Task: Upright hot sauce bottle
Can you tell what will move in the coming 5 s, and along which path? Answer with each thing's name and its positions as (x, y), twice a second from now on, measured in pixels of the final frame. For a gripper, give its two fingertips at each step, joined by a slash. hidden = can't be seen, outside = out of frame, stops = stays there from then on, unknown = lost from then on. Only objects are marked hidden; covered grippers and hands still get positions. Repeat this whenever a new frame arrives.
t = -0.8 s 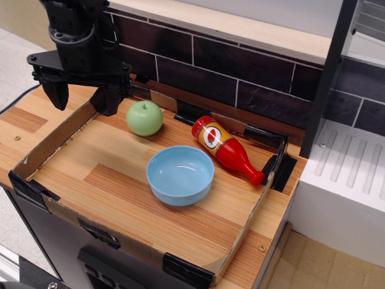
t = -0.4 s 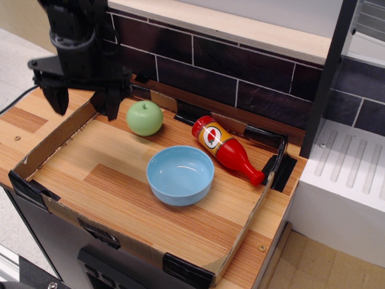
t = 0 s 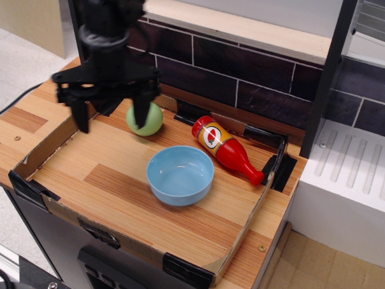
red hot sauce bottle: (225, 149) (225, 149) (225, 149) (225, 149) (225, 149) (225, 149) (223, 150) (225, 142) (230, 129) (235, 129) (242, 141)
black robot gripper: (85, 132)/(141, 127) (141, 137)/(189, 119) (184, 166)/(225, 140) (228, 194)/(261, 161) (242, 198)/(267, 170) (249, 195)/(266, 176) (251, 195)/(266, 181) (249, 189)/(268, 178) (250, 173)/(272, 163) (249, 161)/(273, 153) (249, 156)/(275, 150)

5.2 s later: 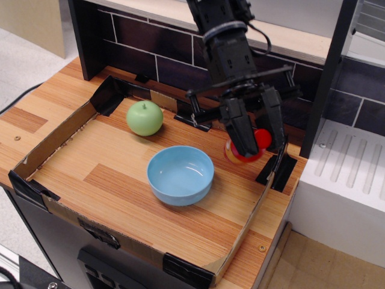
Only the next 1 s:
red hot sauce bottle: (247, 146) (254, 169) (246, 184)
black robot gripper: (251, 157)/(277, 150) (255, 167)/(281, 158) (245, 175)/(271, 164)

